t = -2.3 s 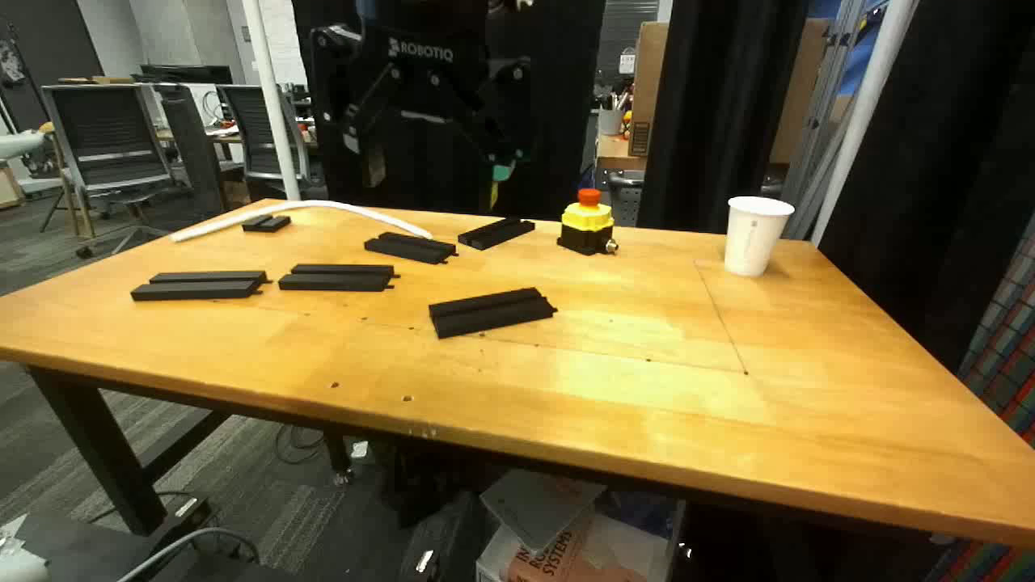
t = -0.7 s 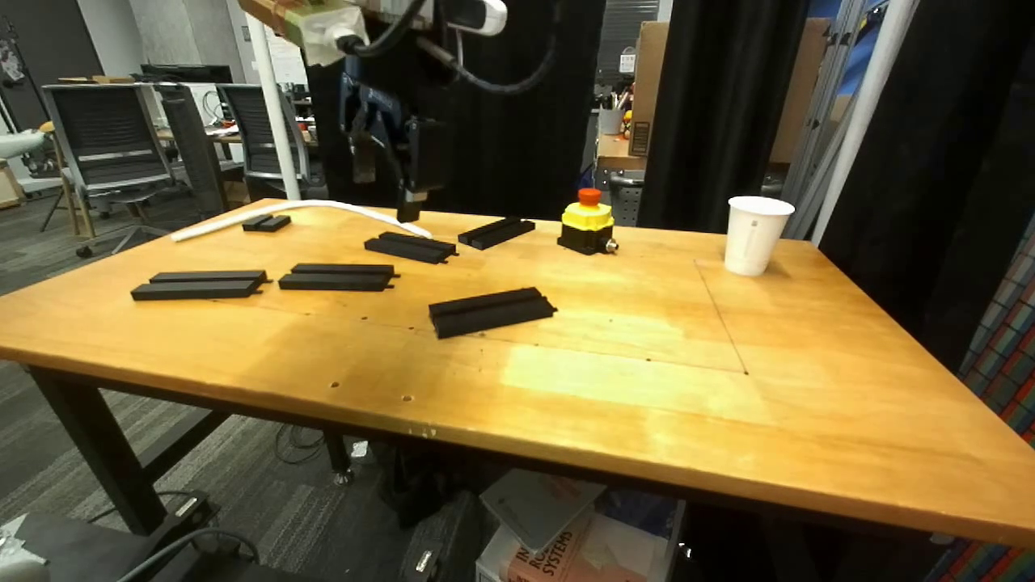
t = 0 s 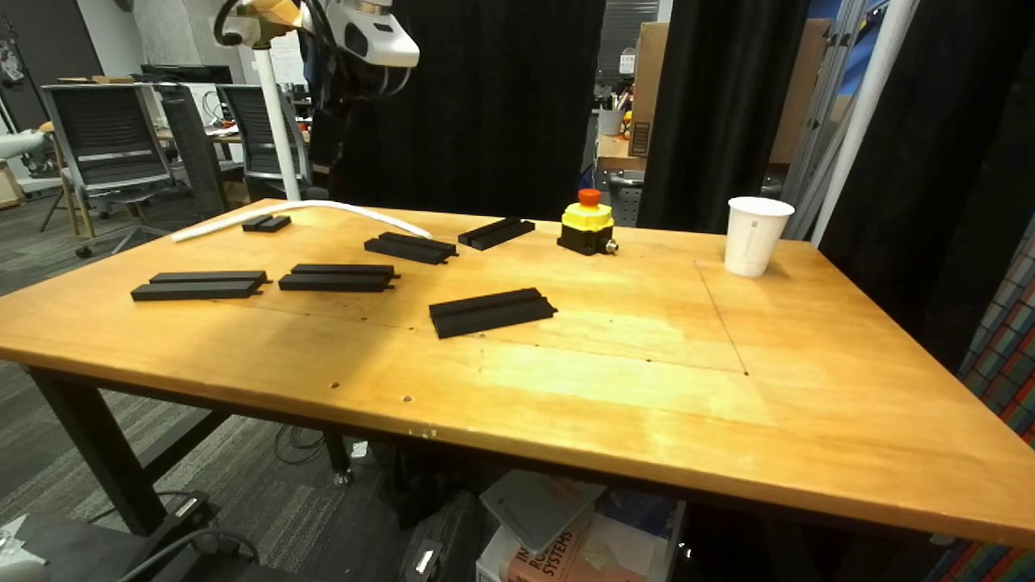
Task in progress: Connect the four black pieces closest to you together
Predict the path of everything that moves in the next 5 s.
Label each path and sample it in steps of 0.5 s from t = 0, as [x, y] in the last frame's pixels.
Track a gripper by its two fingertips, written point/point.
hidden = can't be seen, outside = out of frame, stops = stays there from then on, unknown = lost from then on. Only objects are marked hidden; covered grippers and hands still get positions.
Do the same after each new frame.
gripper: [324, 186]/[334, 157] [336, 223]/[353, 196] [315, 249]/[339, 225] [298, 260]/[326, 238] [314, 280]/[340, 257] [338, 292]/[359, 267] [351, 296]/[370, 272] [342, 283]/[361, 258] [337, 281]/[359, 255] [333, 283]/[356, 258] [335, 284]/[352, 264]

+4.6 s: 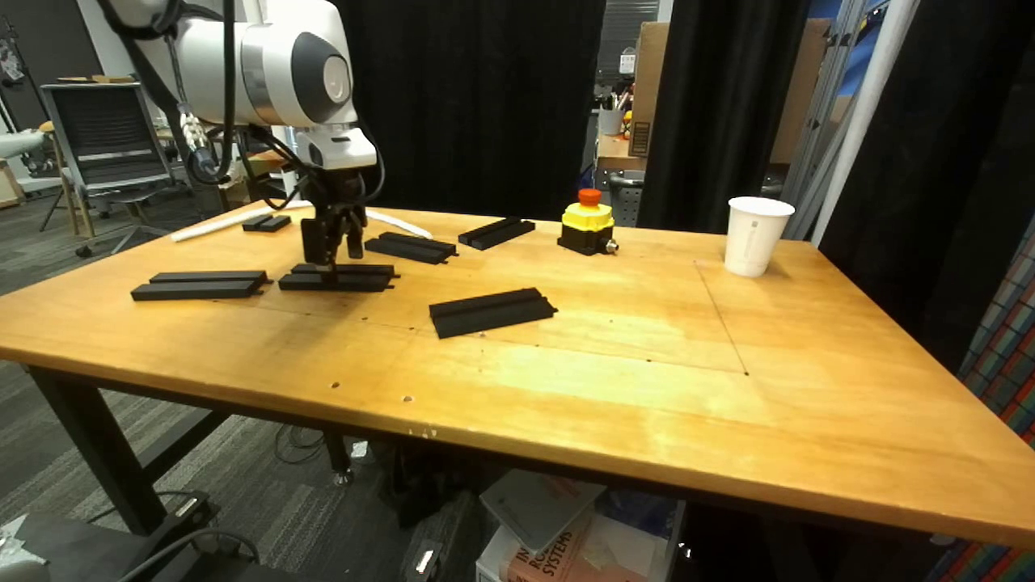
black track piece: [338, 278] [336, 278] [334, 278] [324, 278] [313, 276] [306, 275] stops
gripper: [333, 283]/[356, 258] [335, 282]/[352, 264] [331, 284]/[348, 265] [322, 283]/[339, 265] [308, 283]/[324, 264] stops

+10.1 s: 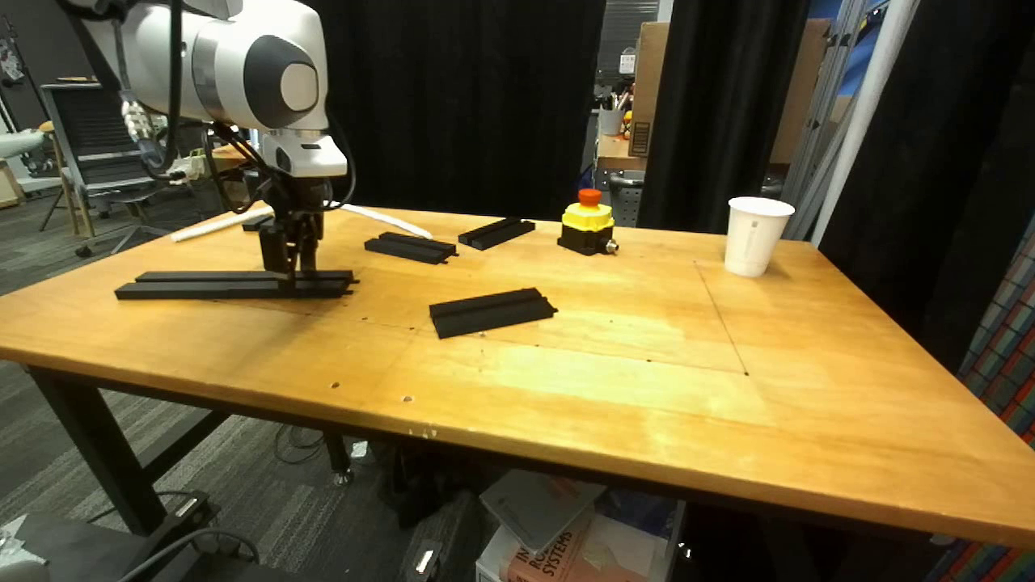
gripper: [290, 291]/[307, 272] [284, 295]/[307, 272] [291, 280]/[316, 255] [333, 164]/[355, 140] [389, 158]/[413, 137] [396, 199]/[421, 180] [392, 243]/[418, 225] [389, 257]/[414, 239] [392, 254]/[416, 236] [400, 253]/[424, 234] [402, 255]/[425, 236]

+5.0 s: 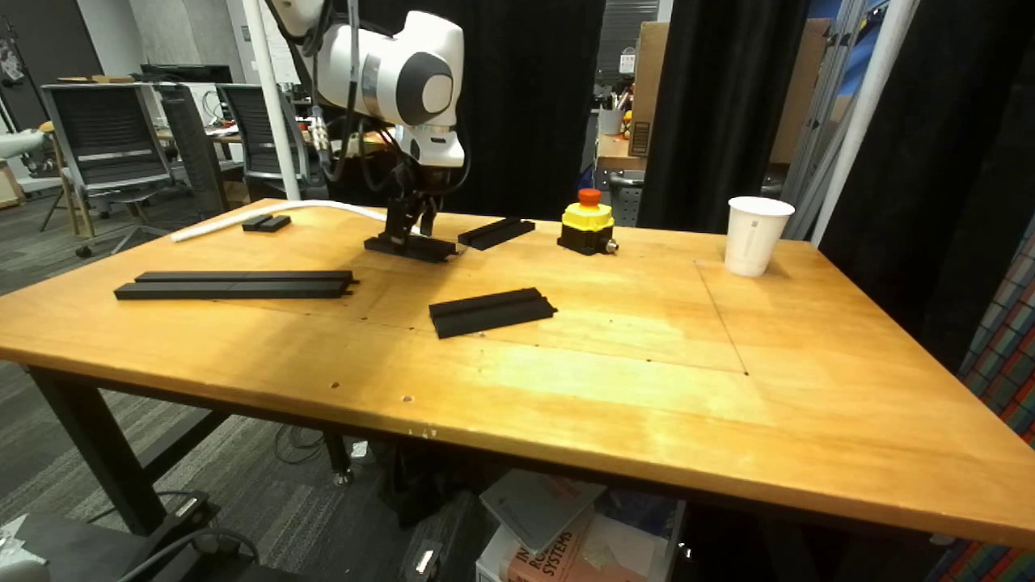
black track piece: [411, 247] [407, 247] [404, 247] [410, 251] [425, 261] [419, 270] [414, 278] [407, 284] [398, 286] [391, 288] [386, 286]
gripper: [402, 255]/[425, 236] [403, 263]/[425, 244] [408, 259]/[423, 245] [413, 261]/[428, 247] [432, 273]/[445, 258] [435, 292]/[447, 275] [422, 294]/[433, 276] [414, 295]/[426, 276] [402, 300]/[413, 281] [396, 301]/[407, 282] [392, 301]/[403, 281]

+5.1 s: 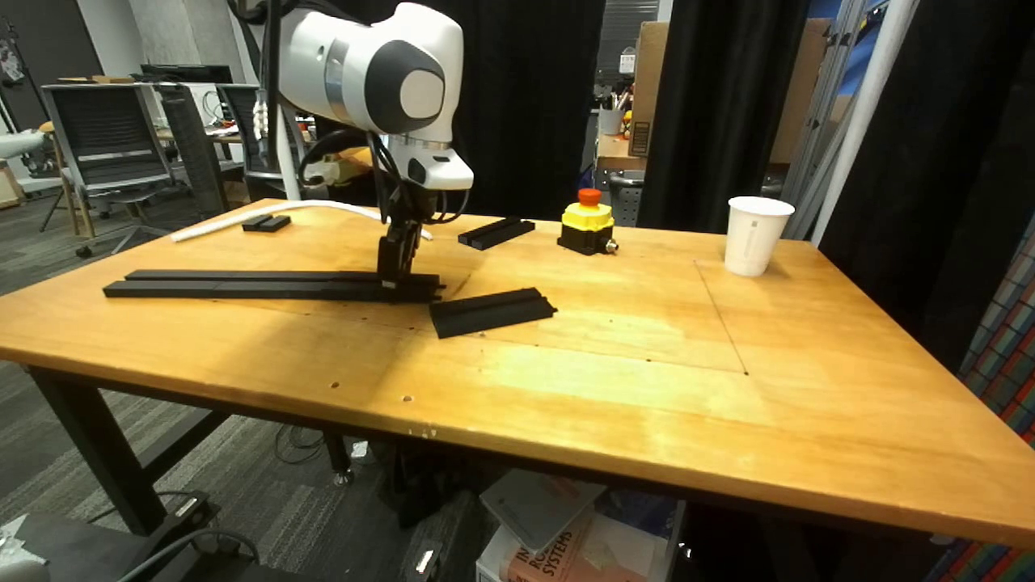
black track piece: [280, 285] [275, 283] [275, 283] [274, 283] [268, 283] [267, 283] [267, 283] [265, 285] stops
black track piece: [385, 286] [382, 285] [382, 283] [380, 281] [373, 282] [370, 283] [370, 283] [367, 286] [366, 286] [362, 288] [359, 291]
gripper: [391, 301]/[402, 281] [388, 298]/[399, 279] [389, 297]/[400, 278] [389, 296]/[400, 277] [380, 296]/[392, 277] [379, 296]/[390, 277] [377, 297]/[391, 279] [373, 298]/[388, 281] [373, 299]/[387, 281] [369, 301]/[384, 283] [367, 305]/[382, 285]

